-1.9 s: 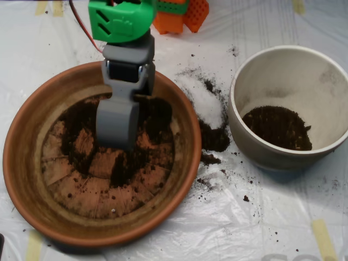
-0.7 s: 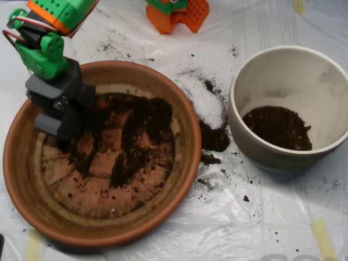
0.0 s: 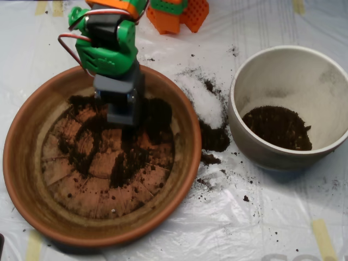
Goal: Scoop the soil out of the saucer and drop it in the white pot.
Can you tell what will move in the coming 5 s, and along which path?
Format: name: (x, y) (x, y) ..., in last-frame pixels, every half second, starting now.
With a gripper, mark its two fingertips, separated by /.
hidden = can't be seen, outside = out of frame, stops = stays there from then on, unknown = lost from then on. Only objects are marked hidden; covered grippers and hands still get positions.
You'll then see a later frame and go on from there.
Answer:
gripper: (127, 113)/(127, 113) (170, 110)/(170, 110) (275, 78)/(275, 78) (282, 80)/(327, 101) (209, 83)/(231, 112) (146, 106)/(144, 152) (128, 114)/(116, 174) (128, 119)/(119, 185) (124, 133)/(118, 183) (131, 125)/(129, 149) (125, 122)/(122, 136)

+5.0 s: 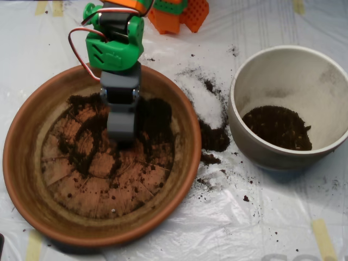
gripper: (125, 122)/(122, 136) (134, 115)/(134, 116) (152, 105)/(152, 106) (245, 82)/(246, 82) (283, 82)/(333, 98) (203, 94)/(226, 122) (157, 106)/(172, 140) (156, 112)/(178, 141) (142, 118)/(160, 142) (150, 115)/(157, 123) (153, 116)/(170, 139)

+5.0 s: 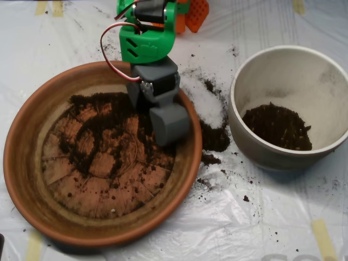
gripper: (153, 116)/(170, 139) (147, 120)/(159, 144) (136, 126)/(139, 132) (157, 110)/(158, 111) (173, 103)/(174, 104) (250, 79)/(251, 79) (272, 75)/(327, 91) (146, 100)/(137, 139) (111, 110)/(85, 162) (111, 107)/(87, 169) (106, 115)/(84, 176)

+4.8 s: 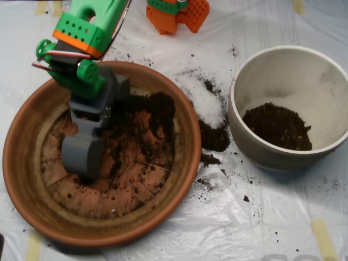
gripper: (108, 112)/(84, 174) (99, 121)/(76, 176) (98, 126)/(84, 160) (106, 122)/(98, 141) (105, 118)/(101, 128) (124, 113)/(124, 113) (149, 107)/(149, 107) (239, 84)/(239, 84) (280, 83)/(321, 95) (143, 89)/(128, 108) (100, 106)/(69, 135)

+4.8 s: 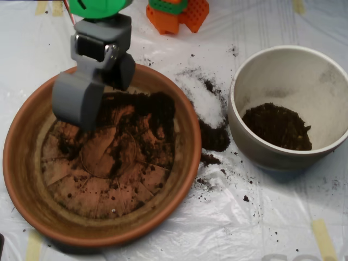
gripper: (105, 96)/(74, 122) (104, 113)/(74, 149) (90, 119)/(60, 157) (95, 119)/(93, 122) (127, 115)/(127, 116) (183, 93)/(183, 93) (287, 75)/(296, 77) (247, 81)/(287, 100) (159, 98)/(167, 133) (135, 104)/(130, 158) (129, 116)/(117, 181)

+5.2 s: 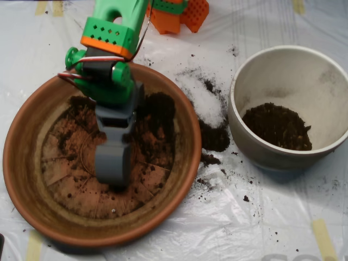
gripper: (128, 119)/(116, 183) (126, 127)/(118, 165) (132, 116)/(129, 127) (138, 115)/(138, 115) (155, 105)/(155, 105) (189, 80)/(189, 80) (282, 85)/(282, 86) (281, 80)/(340, 108) (194, 89)/(217, 128) (147, 106)/(140, 149) (153, 120)/(169, 164)

